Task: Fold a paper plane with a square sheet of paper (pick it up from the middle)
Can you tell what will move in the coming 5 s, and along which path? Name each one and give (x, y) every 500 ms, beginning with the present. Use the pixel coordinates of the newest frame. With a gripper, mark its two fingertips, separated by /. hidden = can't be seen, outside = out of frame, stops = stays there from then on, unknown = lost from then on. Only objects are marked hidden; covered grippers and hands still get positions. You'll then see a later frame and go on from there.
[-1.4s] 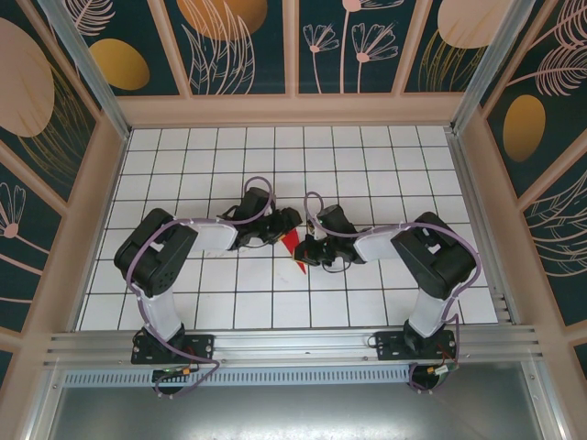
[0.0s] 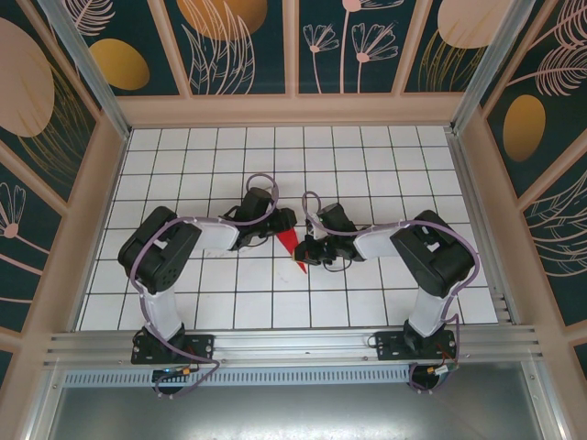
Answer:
robot's left gripper: (283, 222)/(293, 218) (283, 213)/(297, 209) (287, 224)/(296, 222) (285, 228)/(294, 226) (283, 228)/(293, 226) (282, 225)/(292, 223) (271, 214)/(281, 212) (266, 205)/(276, 203) (286, 223)/(290, 222) (283, 230)/(287, 228) (274, 220)/(279, 218)

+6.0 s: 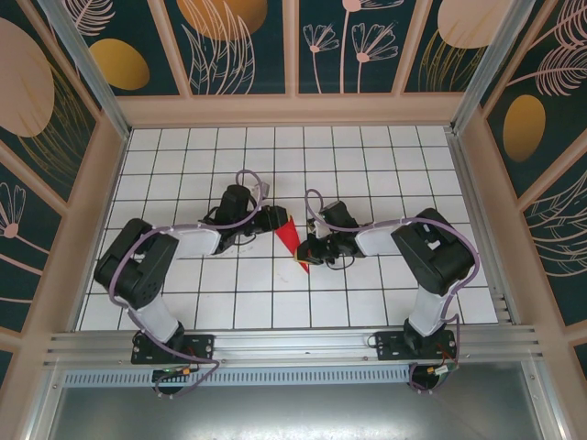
robot's left gripper: (282, 217)/(288, 216) (282, 226)/(288, 224) (282, 226)/(288, 224) (282, 226)/(286, 225) (282, 226)/(286, 225) (282, 226)/(286, 225) (282, 226)/(286, 224) (282, 226)/(287, 223) (273, 218)/(281, 215) (256, 212)/(272, 206) (277, 230)/(300, 223)
robot's right gripper: (297, 259)/(298, 259) (302, 258)/(302, 259) (293, 247)/(294, 247) (301, 260)/(302, 261) (314, 274)/(315, 275) (303, 247)/(304, 248) (301, 254)/(303, 255) (302, 255)/(303, 255) (302, 255)/(302, 255) (305, 236)/(309, 238) (329, 230)/(335, 234)

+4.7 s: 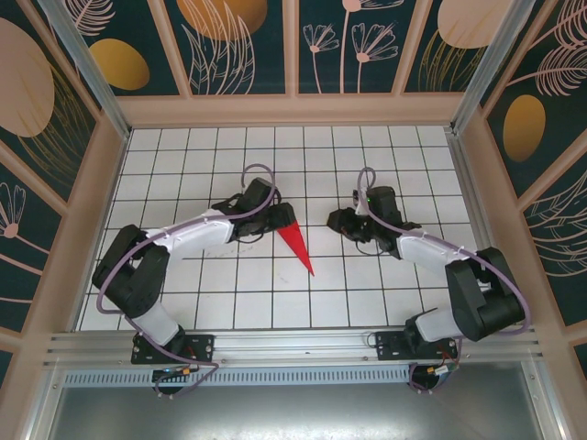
red paper plane: (292, 240) (293, 241) (293, 243) (291, 245) (291, 245) (291, 245) (291, 245) (294, 243) (299, 237) (305, 230) (309, 223)
robot's left gripper: (267, 222)/(288, 216) (274, 234)/(296, 228) (268, 241)/(277, 237) (266, 243)/(274, 241) (266, 243)/(274, 241) (267, 242)/(275, 239) (267, 242)/(275, 240) (268, 239)/(276, 236) (257, 233)/(266, 230) (240, 232)/(250, 226) (238, 230)/(249, 225)
robot's right gripper: (326, 221)/(332, 225) (327, 232)/(334, 236) (310, 237)/(317, 240) (298, 241)/(307, 244) (293, 248)/(302, 249) (292, 251)/(301, 251) (288, 252)/(302, 251) (294, 251)/(302, 250) (297, 245)/(298, 245) (314, 225)/(316, 225) (311, 229)/(317, 229)

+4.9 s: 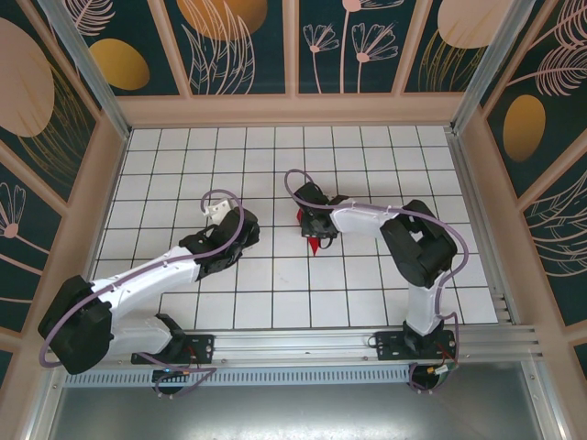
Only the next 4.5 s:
robot's left gripper: (239, 231)/(249, 225) (238, 231)/(249, 225) (238, 231)/(249, 225) (236, 228)/(247, 223) (217, 222)/(243, 211) (158, 222)/(189, 204) (151, 215)/(183, 201) (153, 206)/(185, 196) (147, 209)/(179, 200) (148, 208)/(181, 199)
robot's right gripper: (313, 229)/(317, 229) (308, 229)/(317, 229) (305, 228)/(317, 228) (303, 222)/(322, 222) (352, 168)/(380, 176) (413, 208)/(445, 220) (407, 198)/(437, 206) (395, 199)/(425, 203) stops

